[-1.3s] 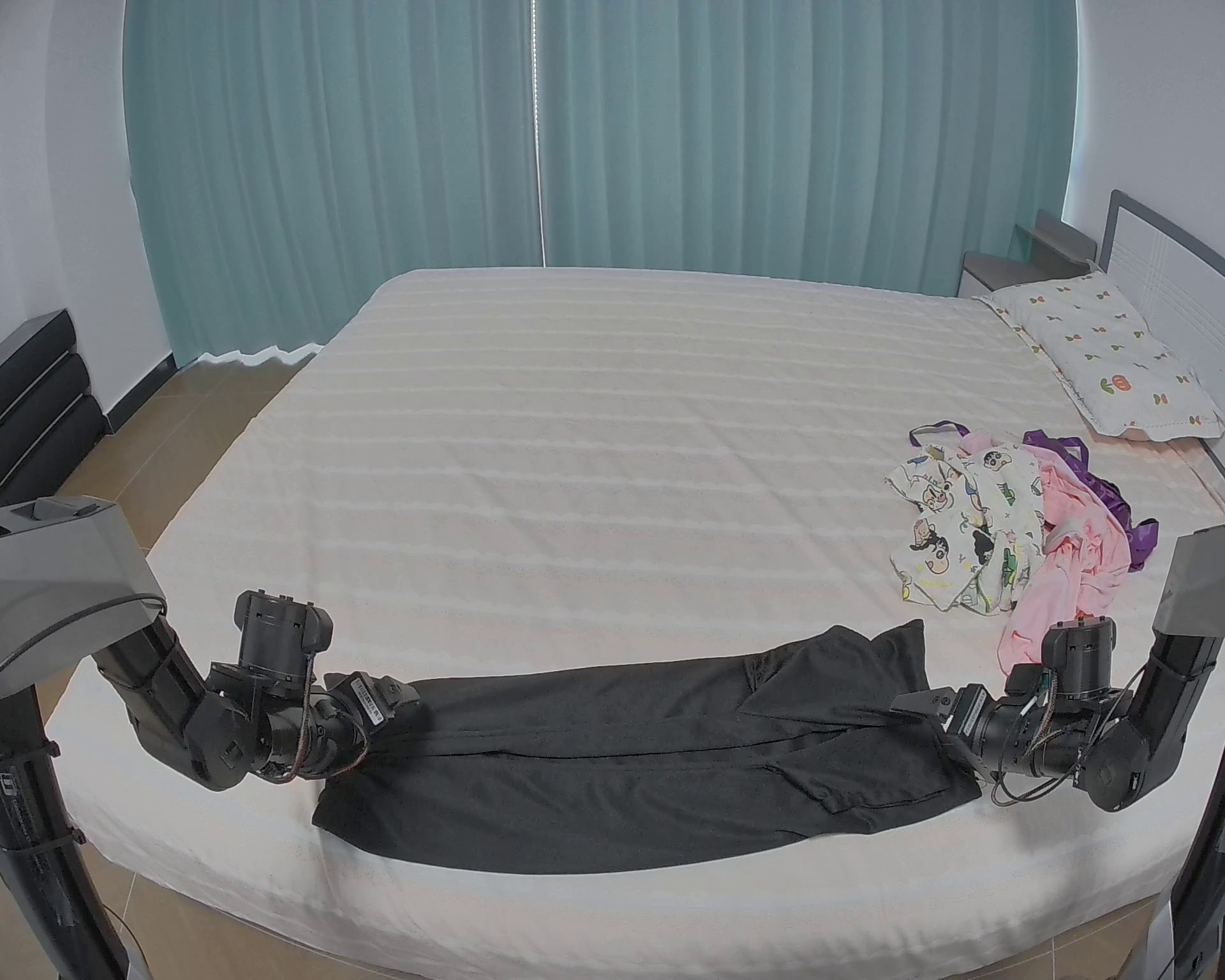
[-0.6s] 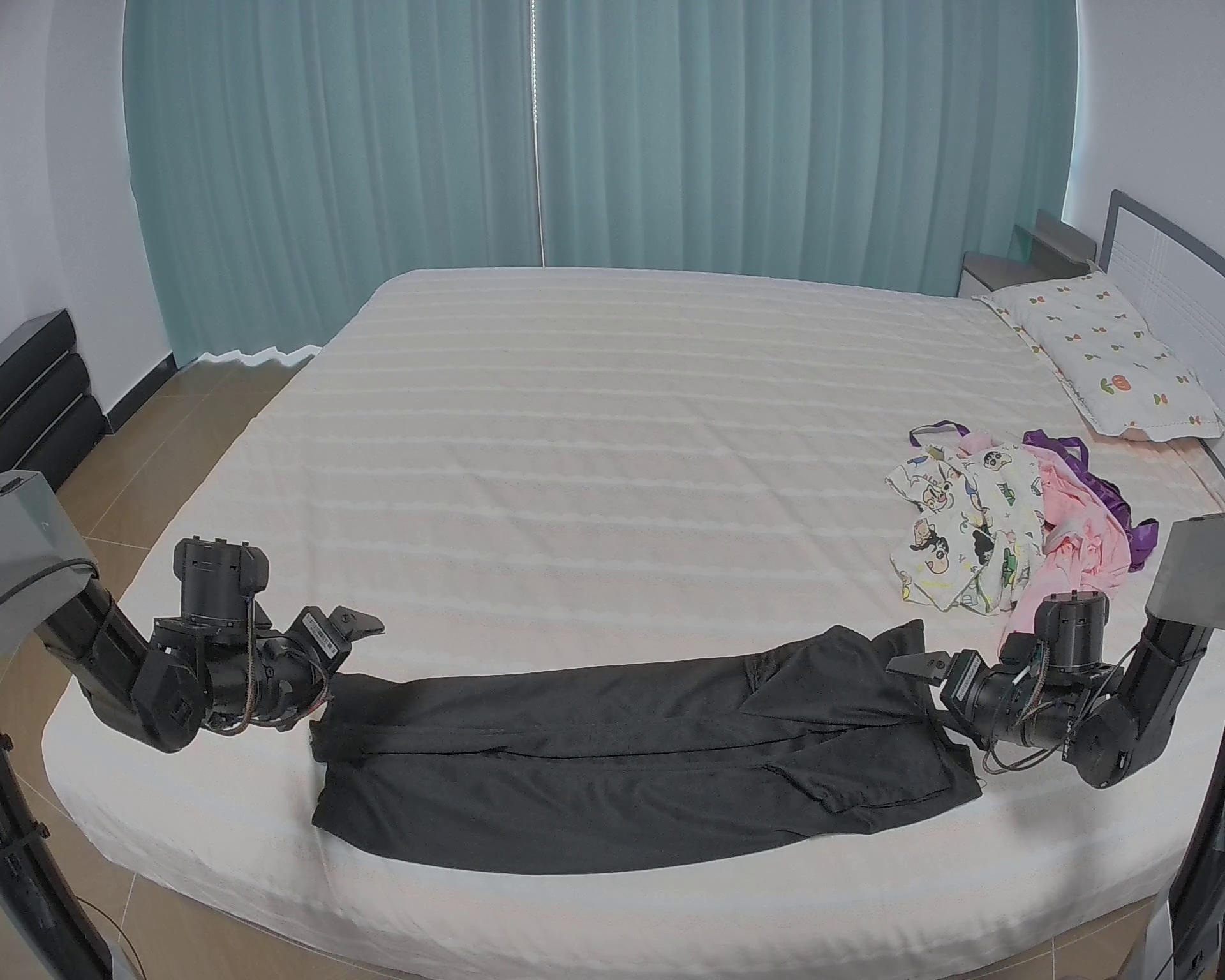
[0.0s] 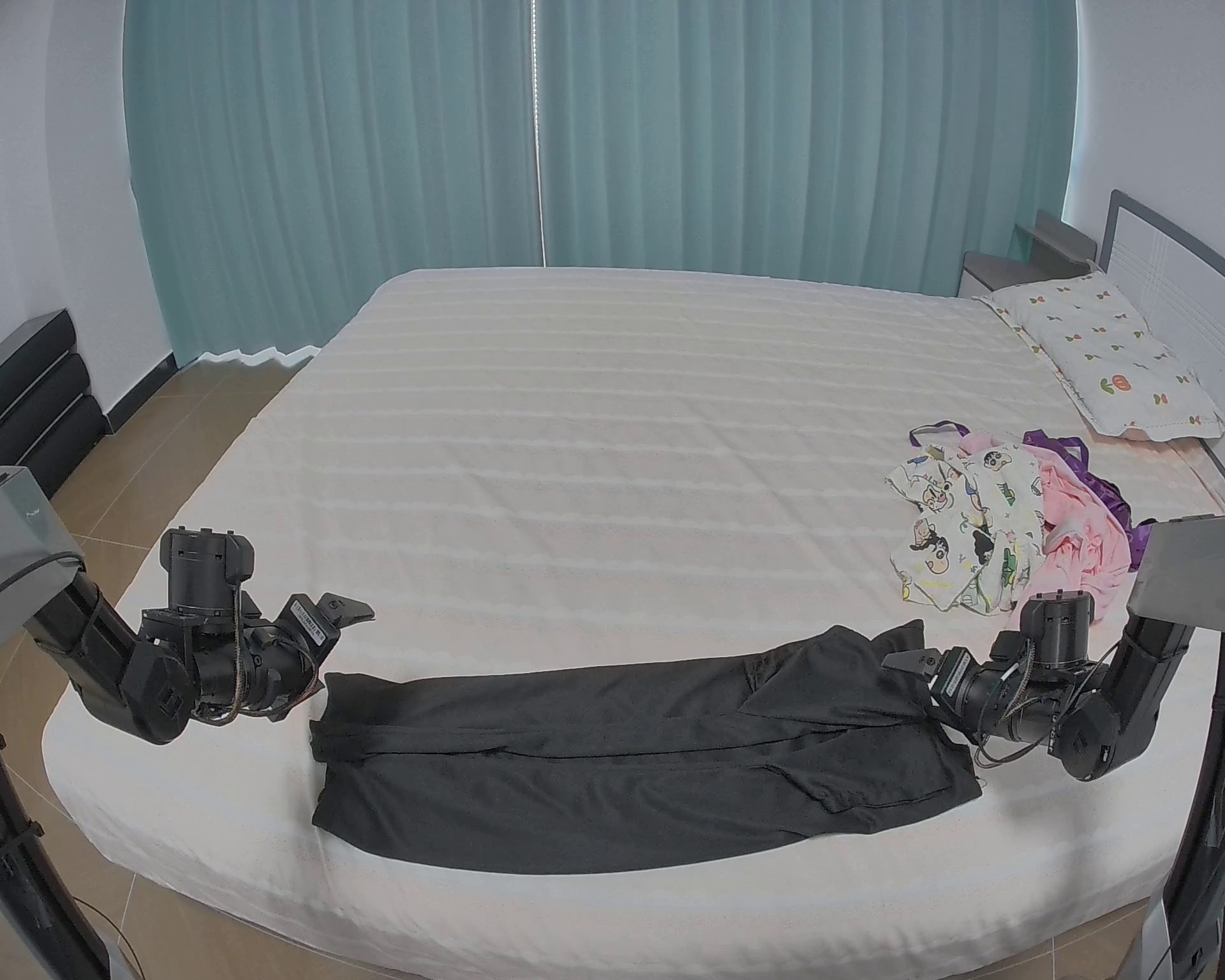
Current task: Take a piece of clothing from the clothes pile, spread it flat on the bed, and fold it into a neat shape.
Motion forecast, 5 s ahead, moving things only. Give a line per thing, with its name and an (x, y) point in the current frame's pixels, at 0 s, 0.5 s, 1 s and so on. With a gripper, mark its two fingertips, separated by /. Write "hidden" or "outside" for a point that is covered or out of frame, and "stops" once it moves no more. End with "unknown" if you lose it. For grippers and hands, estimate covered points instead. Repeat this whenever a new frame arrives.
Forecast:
robot's left gripper: (322, 682)/(371, 614) (322, 683)/(372, 616) (323, 684)/(372, 617) (322, 689)/(372, 622) (317, 688)/(368, 628) (329, 691)/(373, 643) (325, 656)/(327, 653) (315, 675)/(338, 639) (338, 678)/(383, 609) (380, 702)/(432, 637) (389, 744)/(450, 687)
robot's right gripper: (888, 657)/(930, 704) (878, 667)/(919, 708) (909, 690)/(911, 693) (912, 681)/(927, 697) (899, 670)/(940, 713) stops

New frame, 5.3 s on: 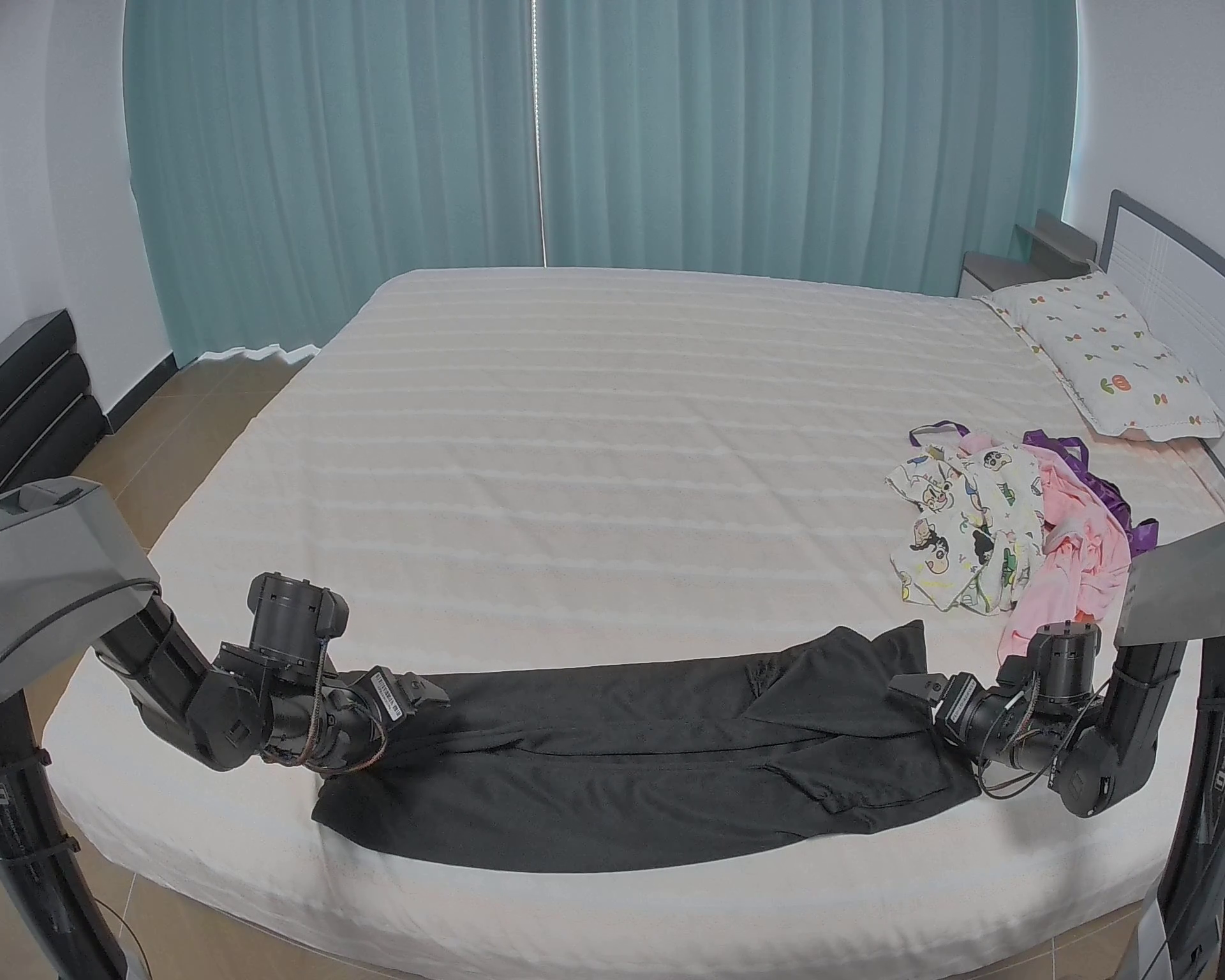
black trousers: (658, 752) (658, 752) (658, 752) (658, 752) (658, 752) (653, 752) (634, 750) (579, 745) (534, 745) (549, 745) (582, 742)
robot's left gripper: (378, 752)/(446, 700) (337, 750)/(413, 714) (321, 744)/(391, 709) (322, 741)/(387, 716) (339, 753)/(392, 733) (348, 745)/(353, 742) (295, 715)/(300, 711) (241, 677)/(245, 673) (187, 638)/(190, 633) (308, 655)/(314, 651) (539, 664)/(548, 659)

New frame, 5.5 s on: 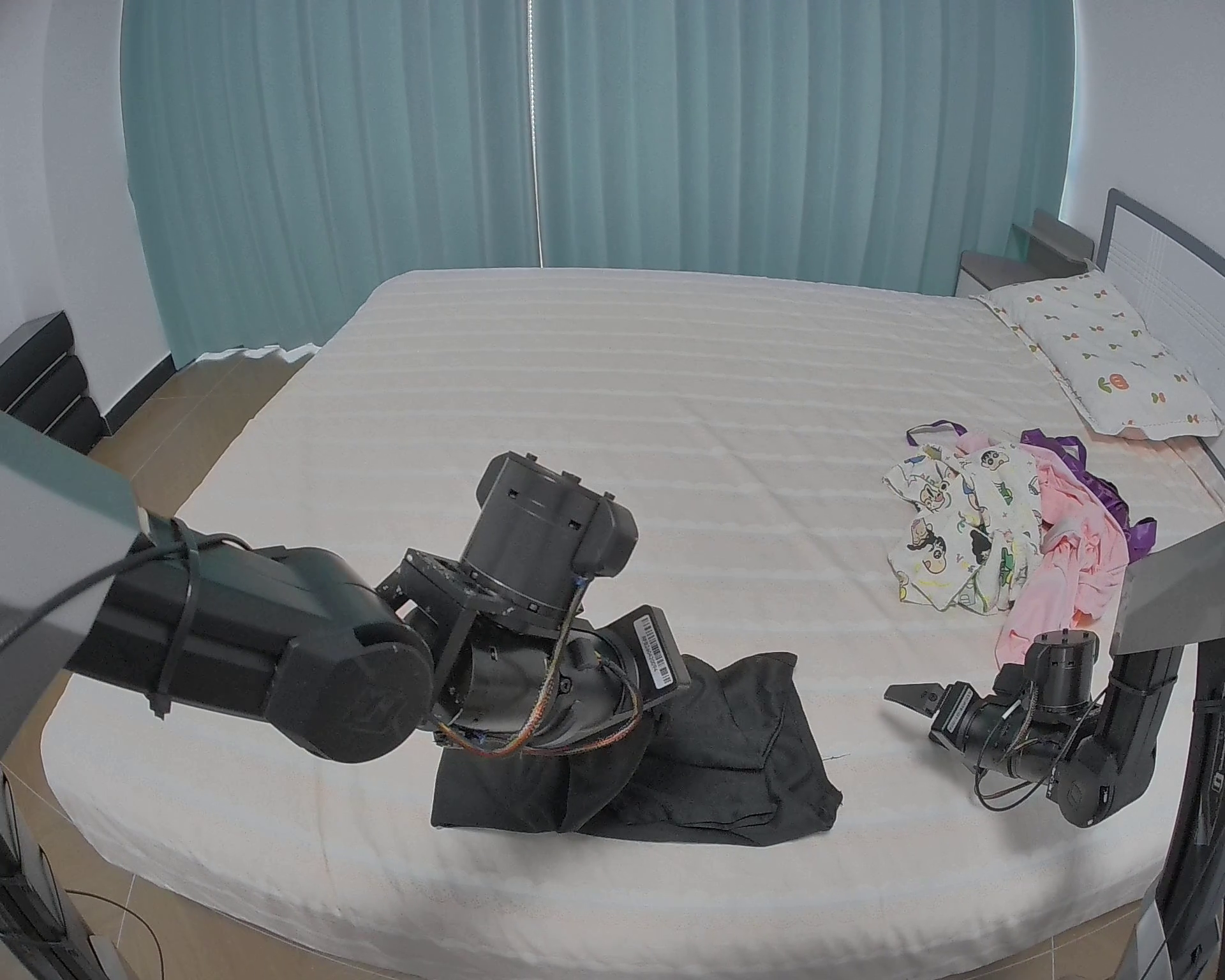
robot's left gripper: (658, 687)/(667, 682) (664, 689)/(674, 684) (699, 645)/(708, 640) (714, 644)/(766, 610) (678, 644)/(765, 574) (456, 670)/(513, 589) (358, 727)/(395, 643) (355, 739)/(392, 655) (356, 743)/(394, 659) stops
robot's right gripper: (891, 688)/(932, 730) (890, 689)/(931, 731) (888, 690)/(930, 732) (886, 691)/(928, 733) (885, 693)/(927, 734) (875, 674)/(917, 717) (750, 680)/(819, 694) (716, 721)/(780, 717) (775, 760)/(779, 760) (794, 812)/(806, 808) (769, 707)/(837, 710)

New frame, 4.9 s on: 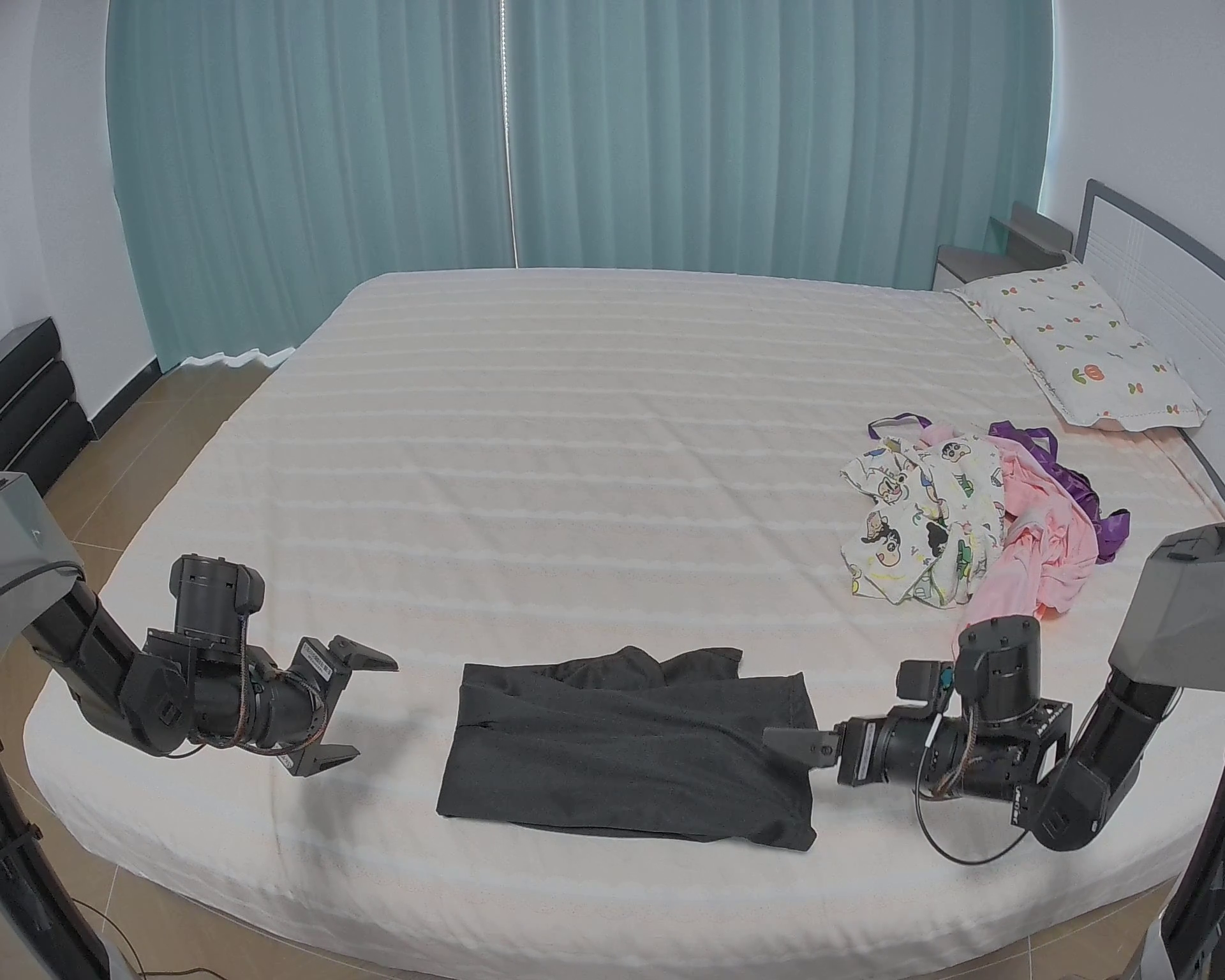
robot's left gripper: (358, 749)/(396, 666) (360, 751)/(398, 669) (361, 754)/(399, 672) (364, 759)/(403, 678) (365, 762)/(404, 681) (368, 766)/(408, 686) (369, 765)/(409, 685) (370, 766)/(410, 687) (383, 782)/(430, 709) (423, 799)/(491, 758) (463, 813)/(491, 802)
robot's right gripper: (770, 729)/(838, 725) (744, 680)/(809, 696) (770, 667)/(782, 671) (791, 608)/(795, 610) (782, 597)/(786, 599) (765, 597)/(811, 627) (782, 714)/(841, 738) (786, 784)/(799, 787) (797, 793)/(823, 799) (781, 784)/(842, 798) (782, 786)/(843, 800)

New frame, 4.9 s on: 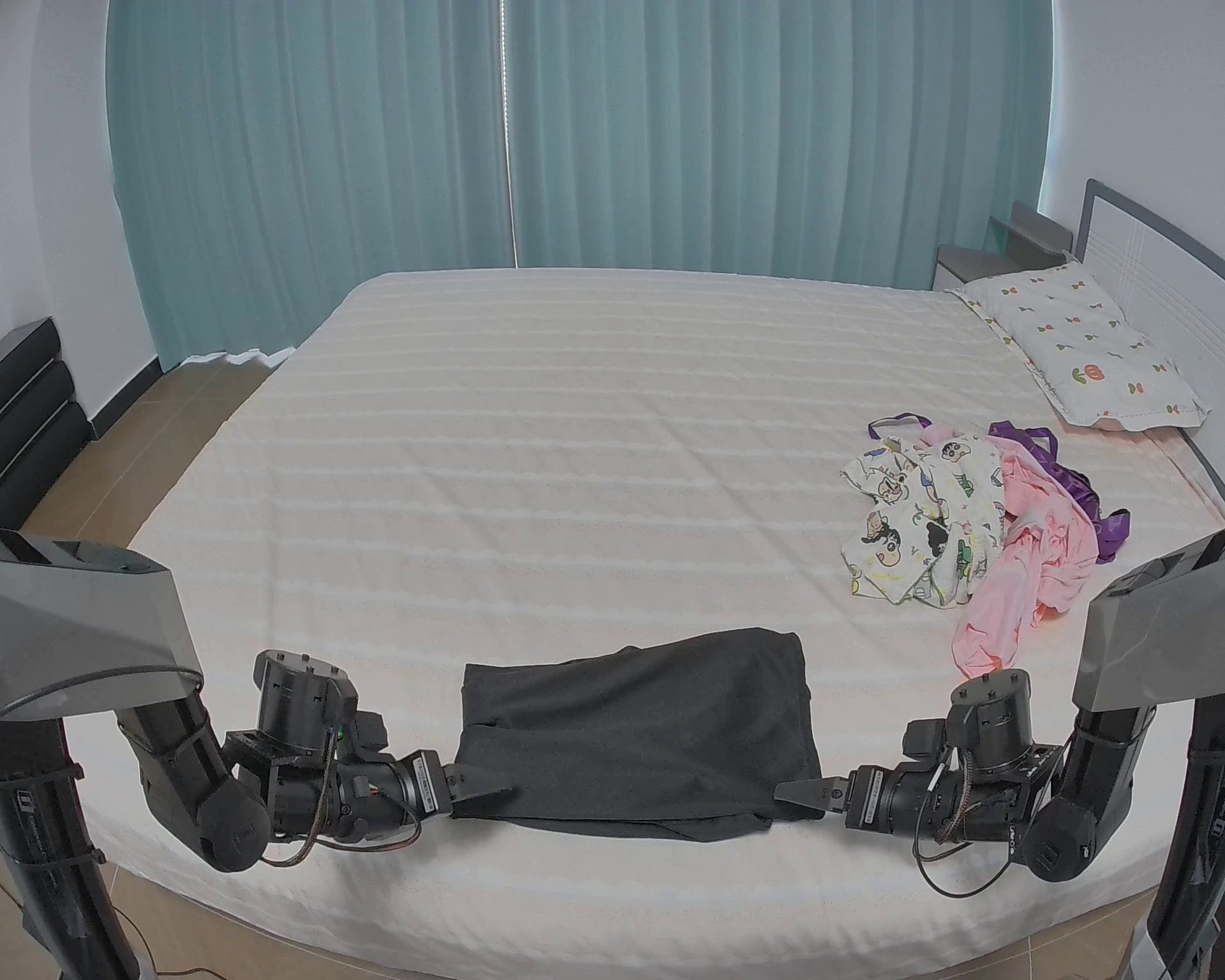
robot's left gripper: (455, 803)/(508, 780) (461, 851)/(465, 850) (447, 814)/(490, 796) (452, 798)/(502, 775) (467, 809)/(471, 806) (460, 829)/(465, 827) (419, 775)/(481, 734) (429, 703)/(489, 656) (475, 689)/(486, 681) (469, 675)/(473, 672) (469, 672)/(473, 668)
robot's right gripper: (781, 785)/(842, 799) (784, 786)/(844, 801) (784, 787)/(845, 801) (782, 784)/(843, 799) (783, 787)/(844, 801) (783, 788)/(844, 802) (785, 785)/(845, 801) (785, 785)/(845, 801) (781, 786)/(841, 803) (766, 786)/(799, 798) (793, 806)/(796, 807)

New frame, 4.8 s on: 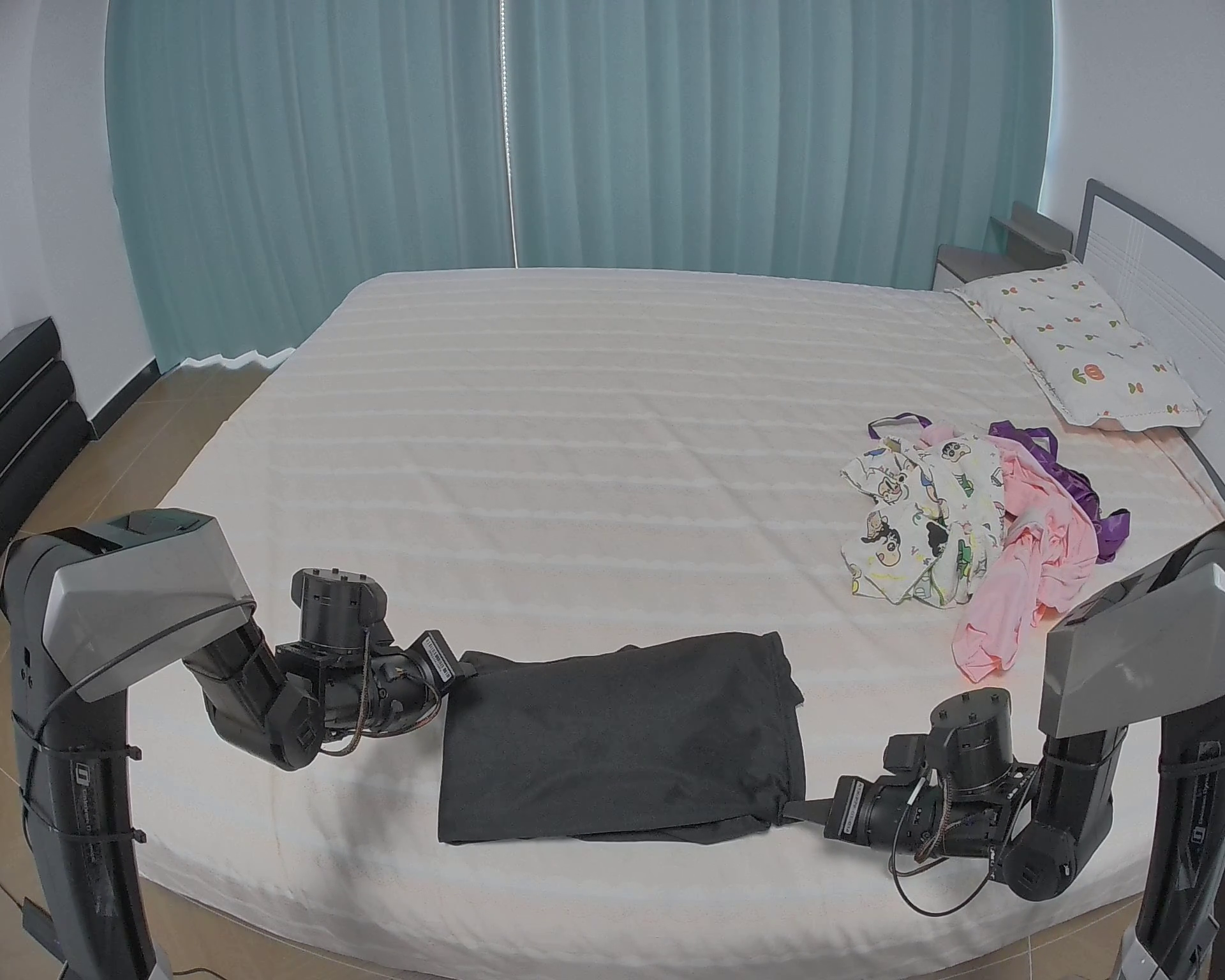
black trousers: (626, 741) (627, 741) (628, 741) (628, 741) (628, 741) (628, 741) (628, 741) (611, 740) (593, 738) (576, 737) (524, 732)
robot's left gripper: (470, 674)/(473, 671) (468, 668)/(472, 664) (469, 668)/(472, 664) (434, 706)/(488, 655) (450, 727)/(508, 688) (450, 742)/(514, 711) (447, 735)/(513, 705) (514, 748)/(548, 737) (491, 729)/(497, 727) (449, 718)/(454, 715) (414, 704)/(419, 701)
robot's right gripper: (789, 802)/(792, 803) (801, 810)/(805, 811) (811, 812)/(814, 814) (782, 797)/(839, 818) stops

